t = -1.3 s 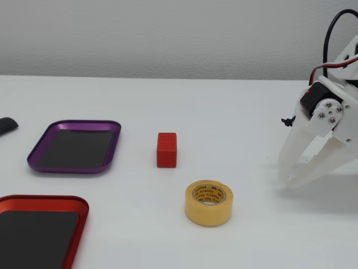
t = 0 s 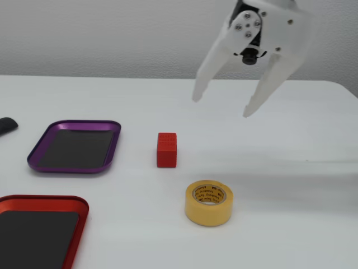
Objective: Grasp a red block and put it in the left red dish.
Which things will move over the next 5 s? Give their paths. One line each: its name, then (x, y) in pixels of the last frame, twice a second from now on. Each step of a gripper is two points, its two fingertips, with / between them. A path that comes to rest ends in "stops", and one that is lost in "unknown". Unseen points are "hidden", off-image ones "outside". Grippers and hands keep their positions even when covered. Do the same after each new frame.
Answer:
red block: (167, 150) (167, 150) (167, 150) (168, 150) (175, 136) (147, 61) (78, 154) (29, 199) (5, 227) (2, 251) (2, 251)
white robot gripper: (195, 101)/(246, 117) (175, 122)/(229, 131) (156, 143)/(212, 145) (150, 155)/(206, 155) (160, 143)/(192, 143) (129, 68)/(159, 79) (55, 158)/(92, 173) (15, 203)/(39, 221) (0, 205)/(23, 231) (0, 163)/(51, 203) (47, 96)/(116, 137)

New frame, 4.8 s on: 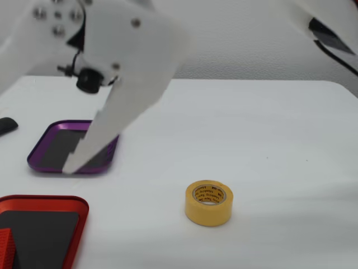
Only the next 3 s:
white robot gripper: (0, 126)/(65, 172) (117, 52)/(192, 85) (205, 78)/(273, 99) (229, 93)/(284, 120) (239, 109)/(281, 143) (246, 144)/(286, 172) (267, 167)/(287, 180)

